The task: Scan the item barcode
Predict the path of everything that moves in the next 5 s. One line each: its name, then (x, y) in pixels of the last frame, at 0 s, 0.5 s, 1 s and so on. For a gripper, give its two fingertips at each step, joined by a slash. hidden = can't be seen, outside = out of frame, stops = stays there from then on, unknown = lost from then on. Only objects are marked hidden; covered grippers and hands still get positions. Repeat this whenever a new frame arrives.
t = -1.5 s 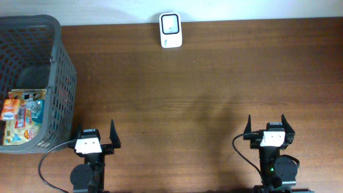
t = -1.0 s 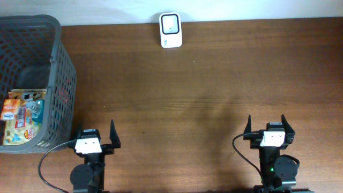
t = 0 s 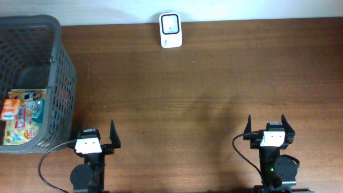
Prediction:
robot's left gripper: (80, 124)/(110, 120) (80, 124)/(110, 120) (80, 124)/(110, 120) (77, 124)/(107, 121) (82, 113)/(120, 121) (86, 55)/(121, 73) outside/(38, 15) outside (4, 100)/(34, 94) (28, 108)/(52, 107) (32, 109)/(46, 110)

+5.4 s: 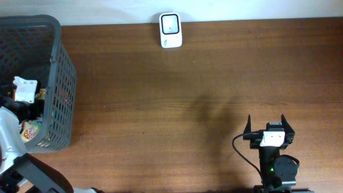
teal mouthwash bottle: hidden hidden hidden (138, 21) (181, 55) (198, 70) (201, 72) (201, 70) (200, 67) (197, 67) (196, 68)
robot's left gripper: (37, 109)/(47, 109) (11, 87)/(21, 86) outside/(1, 14) (133, 14)/(141, 15) (179, 51)/(186, 53) (203, 65)/(210, 69) (203, 65)/(216, 72) (196, 48)/(217, 58) (132, 21)/(165, 27) (39, 29)/(68, 23) outside/(5, 65)

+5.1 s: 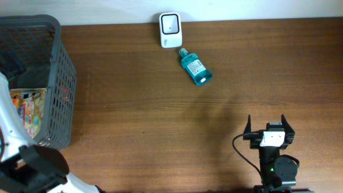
yellow printed wipes packet: (24, 118) (24, 118) (24, 118) (19, 84) (37, 38) (116, 34) (149, 68) (166, 78) (174, 79) stops
robot's left gripper: outside/(12, 71) (18, 109)/(40, 102) (26, 120)/(44, 115) (29, 106)/(29, 106) (8, 19)/(8, 19) (126, 27)/(126, 27) (150, 62)/(150, 62) (171, 76)/(171, 76) (173, 73)/(178, 71) (79, 29)/(98, 20) outside

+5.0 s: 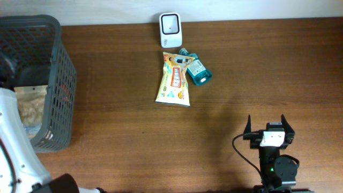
beige pouch: (28, 115) (28, 115) (28, 115) (29, 111) (32, 89) (37, 49) (77, 41) (141, 59) (151, 76) (149, 80) (149, 80)
small orange tissue pack: hidden hidden (8, 113) (10, 111) (17, 100) (26, 83) (36, 82) stops
robot's left gripper: outside (17, 101)/(44, 93) (31, 115)/(56, 109) (30, 113)/(44, 108) (40, 108)/(40, 108) (14, 42)/(14, 42) (93, 33)/(93, 33) (155, 60)/(155, 60) (152, 74)/(155, 73) (142, 62)/(161, 60) outside/(5, 29)

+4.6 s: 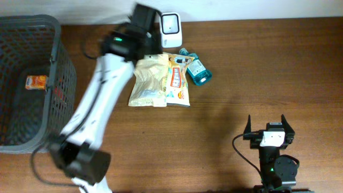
red and black packet: (59, 94) (59, 94) (59, 94) (58, 93) (58, 92) (58, 92) (58, 92) (56, 93) (48, 91) (47, 92) (55, 105)
robot's left gripper: (132, 41)/(153, 41) outside (11, 86)/(36, 74) (47, 86)/(66, 81) (53, 90)/(60, 88) (47, 94)/(58, 90) (46, 90)/(58, 86) (47, 92)/(61, 89) (49, 89)/(54, 88) (16, 54)/(21, 52) (64, 30)/(68, 30)

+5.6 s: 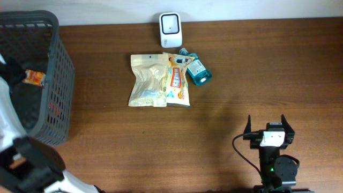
beige pouch: (149, 80) (149, 80) (149, 80) (149, 80) (149, 80) (149, 80) (149, 80) (149, 80) (145, 83) (143, 85) (141, 86)
red and black packet: (54, 108) (54, 108) (53, 108) (45, 99) (34, 78) (22, 47) (56, 46) (123, 69) (158, 85) stops
robot's left gripper: (6, 83)/(19, 76) (43, 102)/(58, 97) (49, 106)/(58, 103) (44, 97)/(49, 95) (35, 71)/(36, 71) (10, 25)/(10, 25) (69, 17)/(69, 17) (158, 52)/(158, 52) (156, 74)/(166, 74) (128, 30)/(151, 29) outside/(16, 26)

